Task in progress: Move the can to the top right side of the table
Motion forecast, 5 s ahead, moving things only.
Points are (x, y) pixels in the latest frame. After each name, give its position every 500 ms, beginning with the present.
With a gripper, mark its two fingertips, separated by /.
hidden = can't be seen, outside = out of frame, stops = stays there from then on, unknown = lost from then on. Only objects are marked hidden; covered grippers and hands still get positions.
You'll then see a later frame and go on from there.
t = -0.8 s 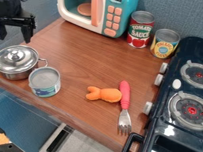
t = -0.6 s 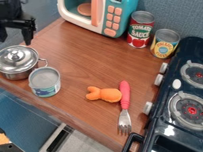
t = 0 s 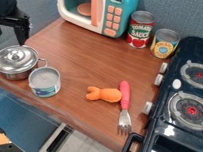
short tuna can: (45, 82) (45, 82) (45, 82) (47, 78) (60, 72) (82, 65) (105, 61) (126, 58) (130, 58) stops
black robot gripper: (0, 37)/(22, 45) (2, 64)/(24, 76) (15, 84)/(36, 98) (23, 84)/(43, 96) (38, 79)/(56, 91) (61, 71)/(78, 82) (86, 67)/(102, 77) (107, 66)/(123, 75) (100, 63)/(117, 72) (88, 60)/(104, 69) (81, 58)/(97, 68)

